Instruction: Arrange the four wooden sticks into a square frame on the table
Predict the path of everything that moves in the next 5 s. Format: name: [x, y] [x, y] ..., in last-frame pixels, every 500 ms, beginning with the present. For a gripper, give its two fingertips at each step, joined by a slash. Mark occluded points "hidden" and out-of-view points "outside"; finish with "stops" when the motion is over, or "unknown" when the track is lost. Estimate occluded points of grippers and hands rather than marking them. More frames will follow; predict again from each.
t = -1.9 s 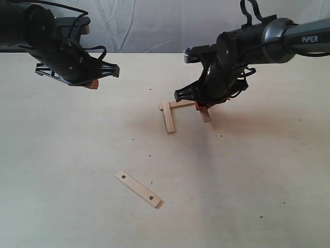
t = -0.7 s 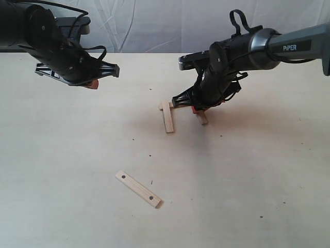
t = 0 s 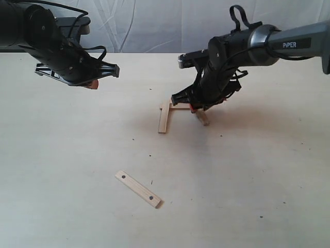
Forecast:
wooden stick with two dark dots: [138, 189] [138, 189] [138, 189] [138, 189] [138, 189] [139, 189] [145, 158] [183, 117] [178, 121] [179, 126] [177, 120]
plain wooden stick: [164, 117] [164, 117] [164, 117] [164, 117] hidden hidden hidden [164, 117] [164, 117] [162, 112] [161, 111]
robot's left gripper: [94, 85]/[94, 85] [93, 86]/[94, 86] [93, 87]/[93, 87] [87, 88]/[87, 88] [66, 84]/[67, 84] [66, 89]/[66, 89] [66, 88]/[67, 88] [68, 87]/[68, 87] [69, 89]/[70, 89] [70, 88]/[70, 88] [73, 87]/[74, 87]
robot's right gripper: [193, 109]/[206, 106] [214, 103]/[221, 101] [207, 119]/[208, 119] [207, 101]/[207, 100] [141, 160]/[141, 160] [125, 199]/[139, 180] [137, 187]/[143, 178] [182, 122]/[184, 115] [181, 125]/[180, 117] [182, 130]/[181, 121] [178, 123]/[179, 115]

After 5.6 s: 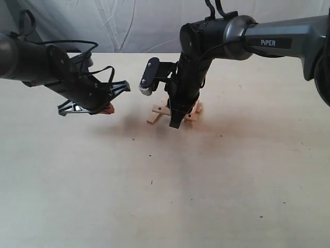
wooden stick with two dark dots: [175, 113] [172, 114] [170, 115] [171, 117] [170, 121] [170, 122] stops
plain wooden stick: [192, 112] [191, 114] [190, 115] [191, 116] [191, 118] stops
robot's left gripper: [111, 110]/[111, 110] [129, 106]/[129, 106] [135, 101]/[135, 101] [149, 112]/[149, 112] [146, 113]/[146, 113] [146, 114]/[146, 114] [146, 114]/[146, 114] [146, 115]/[146, 115] [148, 117]/[148, 116] stops
robot's right gripper: [175, 118]/[178, 110] [170, 119]/[173, 112] [170, 120]/[173, 112] [171, 122]/[174, 115] [170, 125]/[174, 118] [167, 127]/[175, 115] [196, 113]/[199, 111] [196, 132]/[197, 132] [196, 132]/[196, 132] [202, 132]/[202, 132] [198, 134]/[198, 134]

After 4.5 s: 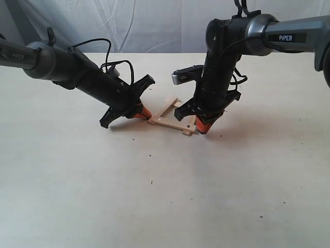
wooden stick with two dark dots: [173, 124] [172, 123] [172, 124] [172, 125] [172, 125] [172, 125] [172, 125] [173, 125] [178, 129] stops
plain wooden stick: [163, 111] [163, 111] [163, 111] [163, 111] [163, 111] [163, 111] [162, 111] [162, 112] [158, 122] stops
light wooden stick: [186, 107] [186, 107] [186, 107] [186, 107] [186, 107] [185, 107] [185, 107] [184, 107] [172, 109] stops
robot's left gripper: [148, 117]/[148, 117] [148, 117]/[148, 117] [148, 117]/[148, 117] [106, 76]/[106, 76] [68, 33]/[68, 33] [68, 31]/[68, 31] [68, 31]/[68, 31] [70, 31]/[71, 31] [71, 31]/[71, 31] [94, 76]/[94, 76] [143, 90]/[143, 90]
robot's right gripper: [202, 132]/[202, 132] [198, 134]/[198, 134] [196, 133]/[196, 133] [221, 87]/[221, 87] [214, 114]/[214, 114] [207, 110]/[208, 110] [204, 105]/[205, 105] [204, 112]/[204, 112] [195, 107]/[195, 107] [192, 109]/[192, 109] [192, 117]/[192, 117]

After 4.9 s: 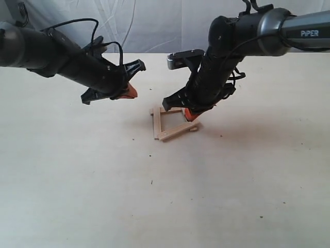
robot's left gripper: [134, 94]/[134, 93] [157, 103]/[157, 103] [157, 105]/[157, 105] [156, 105]/[156, 105] [155, 104]/[155, 104] [155, 105]/[155, 105] [150, 96]/[151, 96] [119, 69]/[119, 69] [84, 68]/[84, 68] [76, 81]/[76, 81] [71, 70]/[71, 70]
robot's right gripper: [189, 117]/[189, 117] [182, 128]/[182, 128] [175, 140]/[175, 140] [172, 128]/[172, 128] [173, 129]/[173, 129] [175, 131]/[175, 131] [172, 129]/[172, 129] [163, 109]/[163, 109] [154, 119]/[165, 118] [150, 127]/[162, 125] [145, 123]/[163, 120]

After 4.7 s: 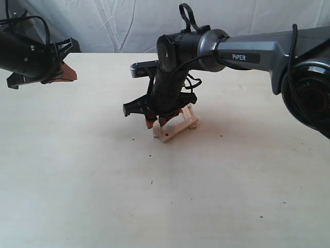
plain wooden stick: [156, 121] [155, 120] [153, 118] [159, 115] [163, 123] stops
robot's left gripper: [73, 76]/[73, 76] [68, 63]/[69, 62] [67, 61]/[68, 60] [65, 62]/[65, 62] [65, 61]/[65, 61] [65, 61]/[65, 61] [69, 59]/[69, 59] [142, 80]/[142, 80] [153, 104]/[153, 104] [159, 114]/[159, 114] [158, 113]/[158, 113]
robot's right gripper: [148, 125]/[162, 122] [148, 128]/[164, 126] [146, 124]/[154, 123] [157, 124]/[166, 121] [163, 131]/[171, 128] [158, 129]/[173, 124] [190, 114]/[191, 114] [190, 137]/[191, 137] [180, 147]/[180, 147] [176, 151]/[176, 151] [172, 148]/[172, 148]

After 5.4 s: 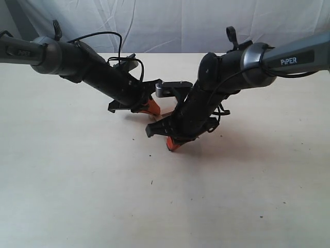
plain wooden stick: [188, 112] [188, 112] [188, 112] [190, 113] [192, 114] [192, 114] [192, 115] [193, 116] stops
robot's left gripper: [158, 112]/[158, 112] [158, 112]/[158, 112] [158, 112]/[158, 112] [158, 112]/[158, 112] [158, 113]/[158, 113] [158, 113]/[158, 113] [158, 113]/[158, 113] [158, 113]/[158, 113] [158, 113]/[158, 113] [159, 107]/[159, 107] [118, 80]/[118, 80]
robot's right gripper: [170, 146]/[170, 146] [197, 101]/[197, 101] [187, 97]/[187, 97] [197, 112]/[197, 112] [197, 109]/[197, 109] [190, 85]/[190, 85] [185, 92]/[185, 92] [184, 98]/[184, 98] [185, 93]/[185, 93] [193, 80]/[193, 80] [211, 77]/[212, 77]

